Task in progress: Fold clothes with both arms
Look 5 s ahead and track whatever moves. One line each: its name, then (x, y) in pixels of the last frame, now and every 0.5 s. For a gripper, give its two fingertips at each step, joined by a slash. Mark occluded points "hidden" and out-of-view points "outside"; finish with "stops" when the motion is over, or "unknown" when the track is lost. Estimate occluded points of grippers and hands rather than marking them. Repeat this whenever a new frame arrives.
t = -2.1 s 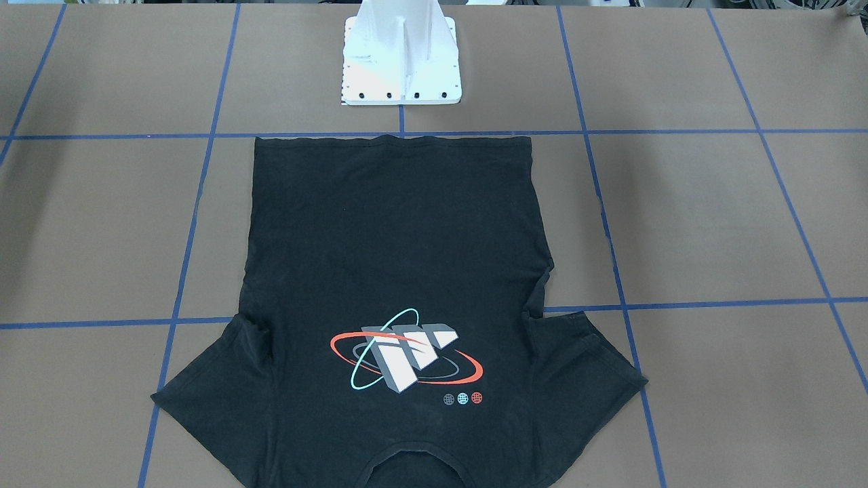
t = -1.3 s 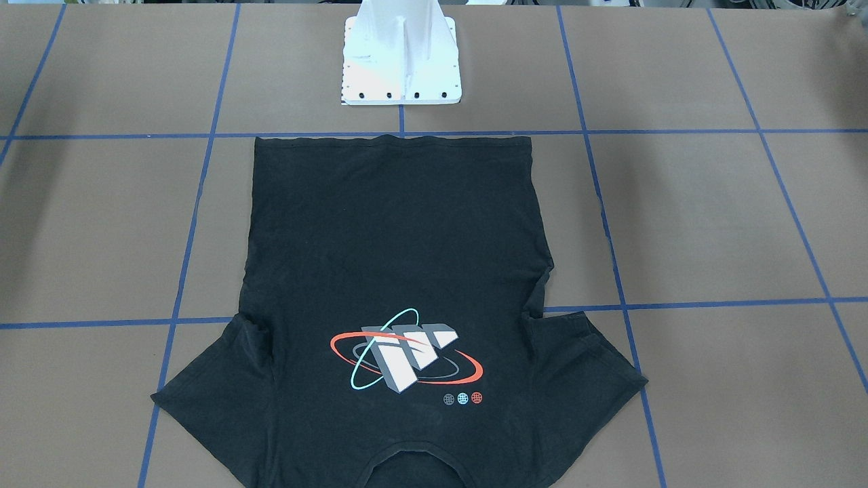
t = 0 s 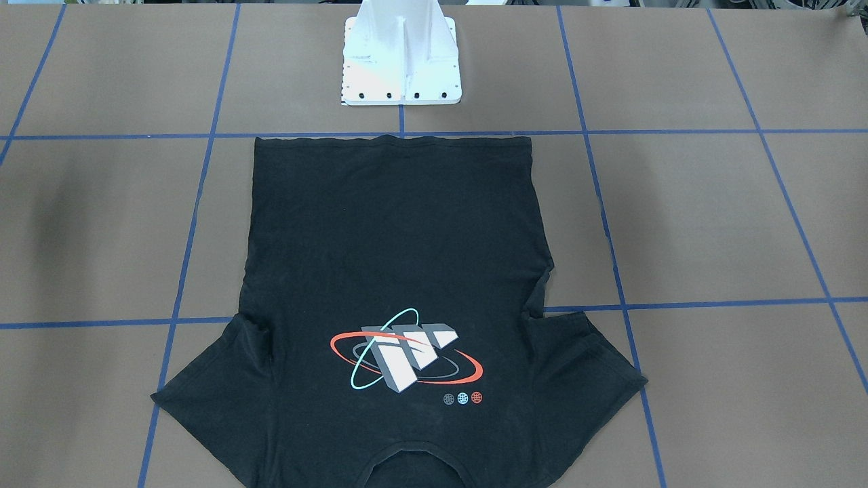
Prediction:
robot's left gripper: outside outside/(859, 293) outside/(837, 307) outside/(831, 311) stops
robot's right gripper: outside (21, 331)/outside (121, 374)/(58, 394) (177, 390)/(119, 413) (182, 394)/(129, 415) (179, 398)/(136, 414) (179, 399)/(149, 411) (177, 399)/(154, 408) (174, 399)/(156, 407) (167, 404)/(167, 405) (188, 400)/(187, 400)

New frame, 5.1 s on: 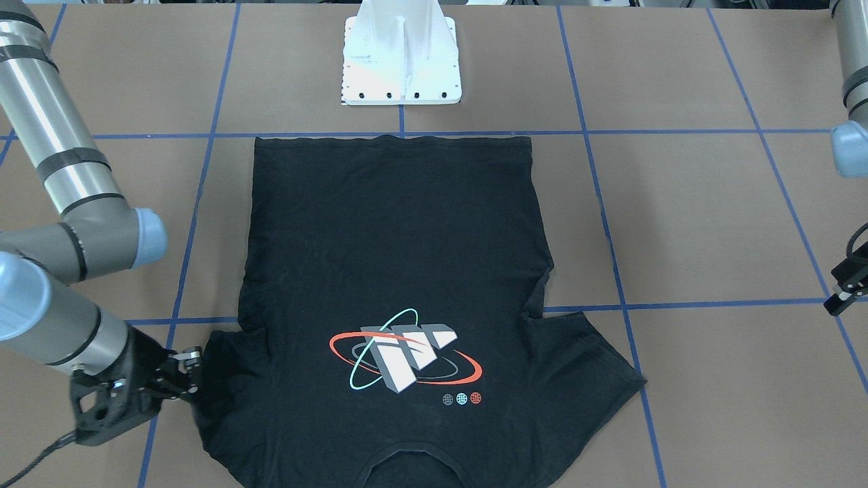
robot's left gripper: outside/(830, 313) outside/(831, 313) outside/(831, 313) outside/(831, 313) outside/(832, 315) (852, 353)/(796, 338) (777, 390)/(723, 378) (702, 412)/(651, 402) (662, 404)/(616, 396) (658, 400)/(616, 392) (657, 396)/(617, 389)
robot's right gripper: (202, 397)/(201, 397) (287, 389)/(286, 389) (336, 402)/(335, 402) (346, 405)/(345, 405) (369, 403)/(338, 415) (351, 384)/(291, 404) (301, 352)/(243, 366) (289, 338)/(233, 351) stops

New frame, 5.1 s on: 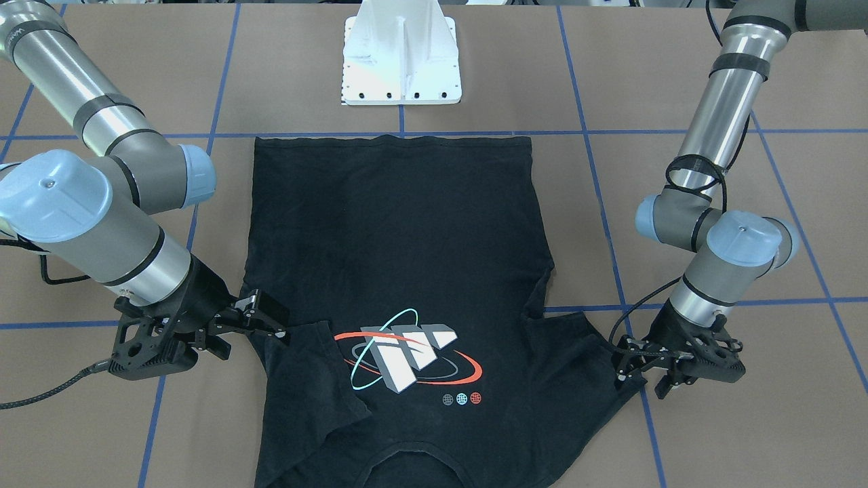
robot's left gripper: (655, 395)/(617, 389) (650, 395)/(619, 390) (650, 395)/(620, 390) (654, 392)/(625, 386) (651, 391)/(628, 387) (642, 390)/(635, 389) (637, 390)/(634, 390) (627, 388)/(626, 388) (598, 384)/(597, 384) (509, 370)/(508, 370) (463, 376)/(463, 377)

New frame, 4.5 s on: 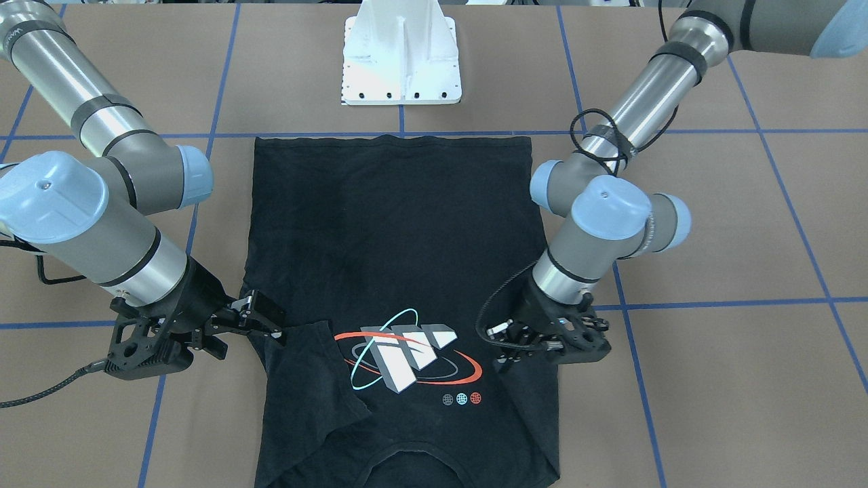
robot's left gripper: (502, 370)/(502, 370) (462, 377)/(462, 378) (448, 387)/(447, 387) (439, 392)/(439, 392) (439, 396)/(438, 396) (453, 390)/(415, 394) (486, 337)/(440, 338) (546, 251)/(505, 250) (591, 211)/(551, 206) (593, 208)/(554, 202) (592, 205)/(552, 199)
robot's right gripper: (284, 344)/(229, 354) (281, 344)/(226, 355) (275, 344)/(220, 354) (270, 345)/(216, 354) (270, 345)/(216, 354) (271, 344)/(217, 353) (269, 320)/(217, 328) (260, 270)/(216, 273) (253, 206)/(211, 210) (272, 158)/(233, 163) (278, 135)/(242, 140)

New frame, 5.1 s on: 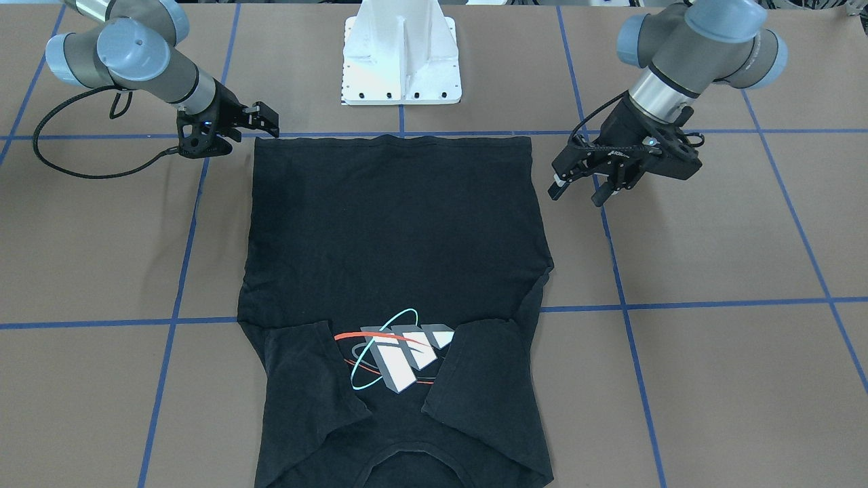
robot's left gripper: (592, 205)/(552, 198) (594, 205)/(554, 199) (597, 203)/(557, 197) (600, 200)/(560, 194) (600, 200)/(561, 194) (600, 200)/(560, 194) (600, 200)/(561, 194) (601, 201)/(561, 194) (603, 200)/(564, 194) (602, 192)/(564, 187) (565, 165)/(527, 160)
robot's right gripper: (278, 134)/(241, 139) (276, 134)/(245, 138) (275, 137)/(248, 140) (276, 142)/(251, 145) (269, 144)/(260, 145) (266, 144)/(261, 144) (268, 142)/(260, 143) (268, 142)/(262, 143) (264, 143)/(263, 143) (264, 137)/(263, 137) (265, 134)/(264, 135)

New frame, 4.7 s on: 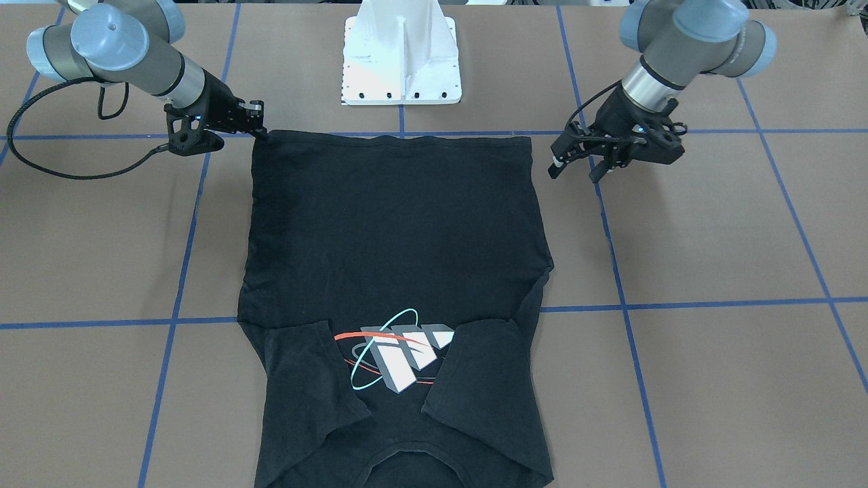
black t-shirt with logo: (397, 312) (397, 312) (396, 312) (396, 311) (396, 310) (396, 310) (396, 310) (396, 309) (396, 304) (396, 297) (394, 283)
robot's left gripper: (590, 182)/(552, 177) (554, 158)/(518, 154) (540, 146)/(504, 144) (536, 143)/(500, 142) (532, 142)/(497, 141) (528, 143)/(498, 142) (522, 143)/(499, 142) (502, 142)/(501, 142) (509, 130)/(508, 130) (511, 105)/(509, 105) (514, 83)/(512, 83)
robot's right gripper: (265, 135)/(263, 136) (266, 133)/(265, 133) (266, 129)/(265, 129) (263, 129)/(262, 130) (261, 129)/(260, 130) (259, 129)/(258, 130) (256, 129)/(255, 130) (255, 130)/(254, 131) (254, 121)/(253, 121) (249, 97)/(248, 97) (236, 73)/(235, 73)

